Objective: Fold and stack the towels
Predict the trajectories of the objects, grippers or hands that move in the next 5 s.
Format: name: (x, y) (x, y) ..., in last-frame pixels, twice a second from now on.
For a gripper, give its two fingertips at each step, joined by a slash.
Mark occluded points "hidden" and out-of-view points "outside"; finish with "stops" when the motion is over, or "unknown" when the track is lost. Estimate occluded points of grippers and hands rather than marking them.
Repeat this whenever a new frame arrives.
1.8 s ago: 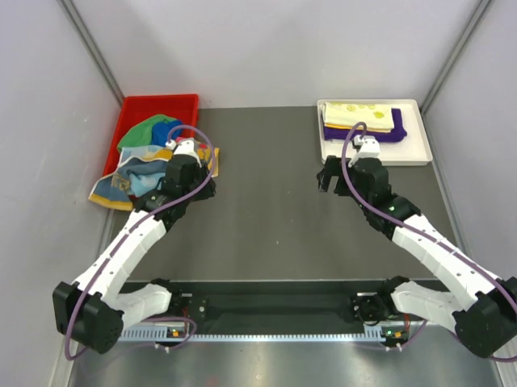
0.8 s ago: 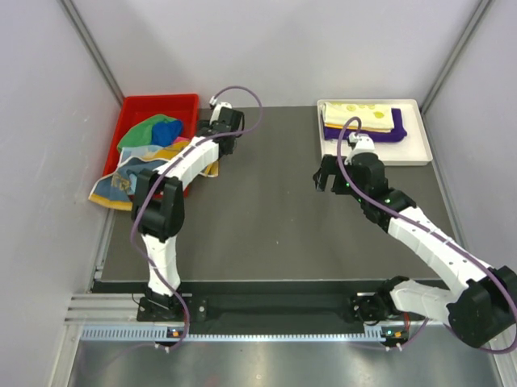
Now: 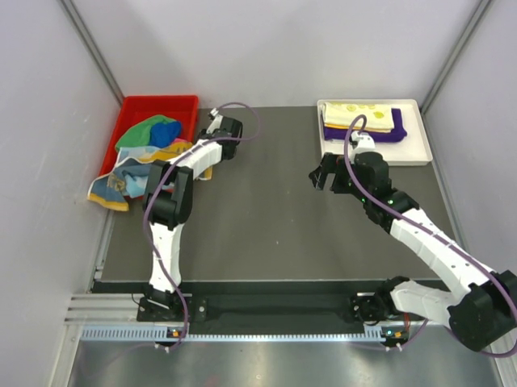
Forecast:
yellow and blue HELLO towel: (148, 174) (152, 163) (158, 151) (186, 136) (239, 170) (272, 212) (271, 248) (271, 248) (271, 248) (277, 251) (279, 252)
robot's left gripper: (190, 155)/(193, 156) (186, 136)/(186, 136) (185, 102)/(185, 102) (233, 83)/(233, 83) (273, 131)/(273, 131) (289, 267)/(289, 267) (257, 226)/(267, 226) (232, 227)/(244, 225) (237, 230)/(252, 228) (244, 234)/(255, 233) (250, 244)/(256, 243)
robot's right gripper: (311, 174)/(337, 175) (311, 174)/(336, 176) (308, 169)/(334, 170) (307, 167)/(332, 168) (341, 152)/(368, 159) (339, 162)/(366, 169) (298, 179)/(322, 179) (271, 180)/(289, 176) (275, 192)/(281, 190) (314, 204)/(314, 204) (312, 208)/(329, 207)

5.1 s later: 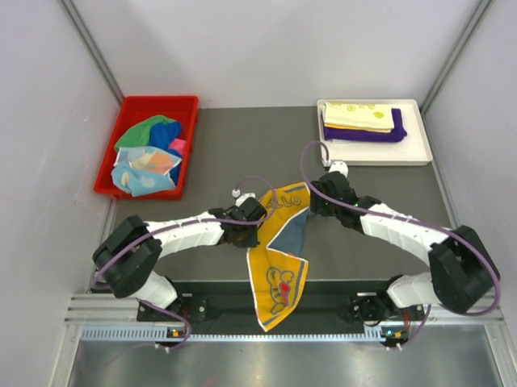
yellow and blue HELLO towel: (279, 252) (279, 253) (280, 256) (283, 263) (284, 263) (284, 263) (284, 263) (285, 261) (285, 257) stops
robot's left gripper: (252, 245)/(255, 245) (252, 251)/(252, 251) (252, 253)/(252, 253) (245, 255)/(252, 255) (250, 236)/(257, 234) (256, 235)/(265, 232) (258, 233)/(265, 231) (257, 217)/(260, 217) (258, 197)/(263, 196) (253, 188)/(264, 188) (254, 196)/(265, 196)
robot's right gripper: (312, 205)/(329, 204) (292, 232)/(308, 228) (300, 249)/(300, 249) (306, 269)/(318, 266) (326, 225)/(338, 225) (325, 216)/(336, 216) (325, 217)/(334, 217) (324, 216)/(333, 216) (330, 215)/(340, 216) (329, 209)/(339, 210) (327, 205)/(335, 206)

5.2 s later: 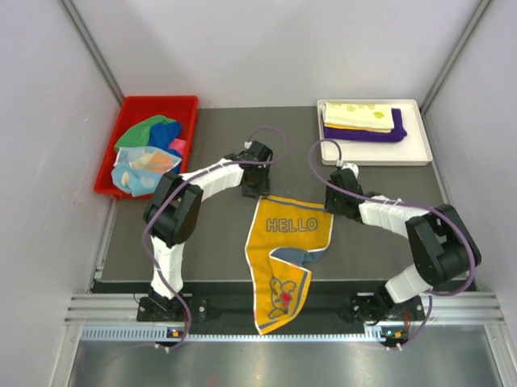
yellow and blue HELLO towel: (285, 255) (285, 255) (285, 255) (285, 255) (285, 255) (285, 254) (282, 244) (273, 217) (268, 187) (278, 185) (267, 194)
robot's left gripper: (255, 196)/(265, 196) (254, 197)/(266, 197) (254, 199)/(265, 199) (257, 199)/(262, 199) (258, 198)/(266, 198) (257, 196)/(265, 196) (261, 195)/(261, 195) (235, 146)/(235, 146) (233, 128)/(233, 128) (233, 141)/(233, 141) (214, 152)/(214, 152)
robot's right gripper: (327, 206)/(336, 207) (329, 206)/(339, 207) (327, 210)/(336, 211) (327, 207)/(331, 208) (328, 207)/(329, 207) (330, 204)/(330, 204) (329, 200)/(330, 200) (305, 143)/(305, 143) (308, 125)/(308, 125) (333, 132)/(333, 132) (328, 153)/(328, 153)

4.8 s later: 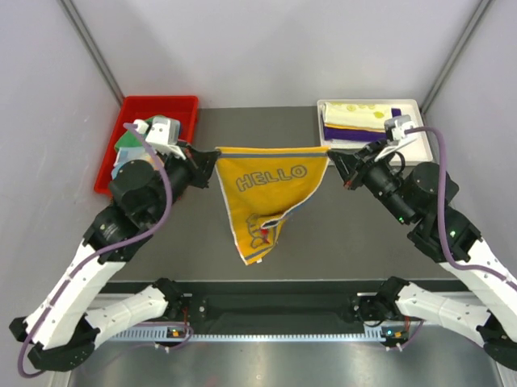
yellow and blue HELLO towel: (268, 195) (266, 191) (264, 188) (267, 173) (268, 173) (268, 195) stops
robot's left gripper: (218, 150)/(218, 150) (208, 147)/(208, 147) (207, 128)/(207, 128) (224, 105)/(224, 105) (230, 119)/(230, 119) (232, 162)/(232, 162) (229, 178)/(229, 178) (230, 190)/(230, 190) (230, 197)/(230, 197) (230, 200)/(230, 200) (230, 208)/(230, 208)
robot's right gripper: (330, 149)/(330, 149) (335, 144)/(335, 144) (318, 126)/(318, 126) (304, 102)/(304, 102) (303, 111)/(303, 111) (309, 159)/(309, 159) (305, 187)/(305, 187) (308, 188)/(308, 188) (308, 197)/(308, 197) (308, 201)/(308, 201) (308, 205)/(308, 205)

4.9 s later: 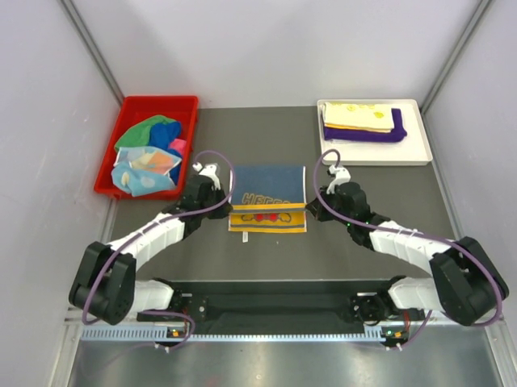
robot's left gripper: (230, 208)/(230, 208) (226, 212)/(231, 211) (225, 199)/(230, 199) (240, 171)/(245, 170) (245, 168)/(249, 168) (241, 167)/(245, 166) (235, 166)/(239, 166) (228, 161)/(233, 161) (226, 168)/(232, 167) (226, 169)/(232, 168) (228, 171)/(235, 171)
robot's right gripper: (308, 205)/(308, 205) (307, 213)/(309, 213) (308, 209)/(315, 209) (292, 168)/(297, 168) (277, 169)/(281, 169) (291, 163)/(294, 164) (296, 164)/(299, 165) (303, 153)/(308, 154) (296, 168)/(302, 168) stops

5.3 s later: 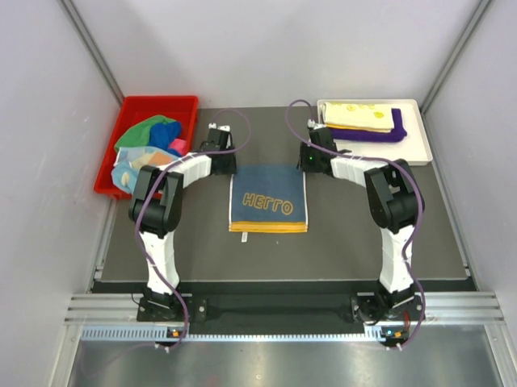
yellow and blue HELLO towel: (268, 199) (268, 199) (268, 199) (268, 199) (269, 199) (269, 198) (269, 201) (268, 206) (267, 210) stops
robot's left gripper: (228, 171)/(235, 171) (230, 169)/(234, 169) (231, 165)/(235, 165) (231, 166)/(235, 166) (234, 166)/(234, 166) (234, 155)/(234, 155) (232, 167)/(232, 167) (228, 183)/(228, 183) (226, 194)/(226, 194) (227, 201)/(227, 201) (223, 206)/(227, 205)
robot's right gripper: (299, 167)/(304, 167) (300, 168)/(301, 168) (301, 168)/(301, 168) (301, 168)/(301, 168) (301, 167)/(301, 167) (305, 166)/(305, 166) (309, 175)/(309, 175) (304, 196)/(304, 196) (303, 206)/(303, 206) (305, 212)/(305, 212) (304, 219)/(307, 219)

